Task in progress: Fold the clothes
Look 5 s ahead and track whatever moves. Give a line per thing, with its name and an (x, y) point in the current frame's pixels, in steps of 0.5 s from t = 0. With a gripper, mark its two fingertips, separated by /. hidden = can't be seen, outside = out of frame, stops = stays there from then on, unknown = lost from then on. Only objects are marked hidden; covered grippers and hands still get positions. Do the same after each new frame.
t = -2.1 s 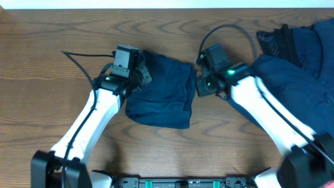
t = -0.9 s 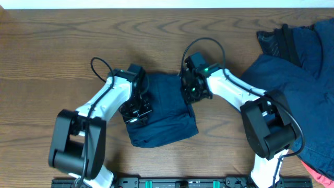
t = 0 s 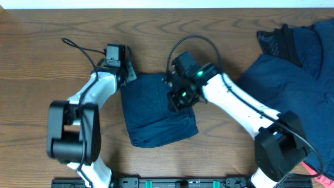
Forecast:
folded navy garment: (158, 110) (162, 119) (175, 113) (175, 113) (174, 113) (175, 113) (171, 111) (133, 95) (75, 90) (53, 86) (43, 82)
robot's left gripper: (120, 77)/(131, 74) (121, 113)/(126, 111) (135, 126)/(140, 124) (122, 97)/(141, 89) (131, 88)/(151, 83) (139, 96)/(158, 92) (160, 100)/(160, 100) (105, 86)/(106, 86) (45, 101)/(45, 100) (31, 105)/(31, 105) (19, 91)/(19, 90)
robot's right gripper: (171, 110)/(172, 109) (180, 132)/(181, 131) (191, 110)/(194, 109) (193, 109)/(196, 108) (193, 109)/(196, 108) (193, 109)/(196, 108) (195, 109)/(197, 108) (204, 95)/(207, 95) (212, 93)/(216, 92) stops

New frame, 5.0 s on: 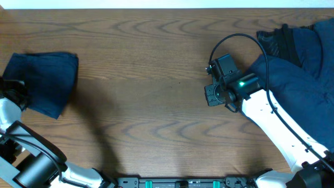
folded navy garment: (43, 82) (51, 79) (57, 77) (56, 78) stops
robot's left gripper: (19, 91)/(19, 90) (28, 92)/(29, 91) (35, 90)/(35, 90) (34, 100)/(36, 86) (33, 108)/(38, 85) (63, 79)/(78, 59) (116, 101)/(141, 96) (94, 100)/(124, 99) (76, 118)/(110, 116) (78, 121)/(111, 119) (78, 121)/(111, 119)
robot's right gripper: (213, 94)/(216, 94) (213, 95)/(216, 94) (213, 95)/(217, 95) (213, 96)/(217, 95) (212, 95)/(218, 93) (209, 80)/(233, 78) (216, 83)/(240, 84) (235, 79)/(262, 83) (243, 98)/(271, 102) (246, 98)/(275, 102) (246, 100)/(275, 105)

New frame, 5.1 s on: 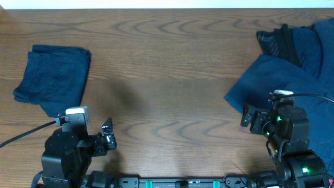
robot's left gripper: (78, 121)/(111, 119) (78, 121)/(111, 119) (78, 121)/(111, 119) (78, 121)/(111, 119) (78, 121)/(111, 119) (78, 121)/(111, 119) (78, 121)/(111, 119) (78, 121)/(111, 119) (73, 125)/(105, 118) (83, 119)/(111, 115) (87, 105)/(116, 106)
robot's right gripper: (245, 105)/(274, 109) (241, 93)/(271, 91) (242, 100)/(274, 95) (232, 107)/(260, 100) (235, 107)/(263, 103) (244, 105)/(273, 104) stops

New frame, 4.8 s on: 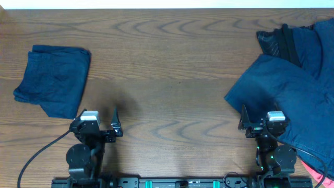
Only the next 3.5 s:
robot's left gripper: (87, 110)/(115, 109) (91, 102)/(120, 106) (92, 105)/(121, 108) (92, 105)/(121, 108) (89, 106)/(118, 107) stops

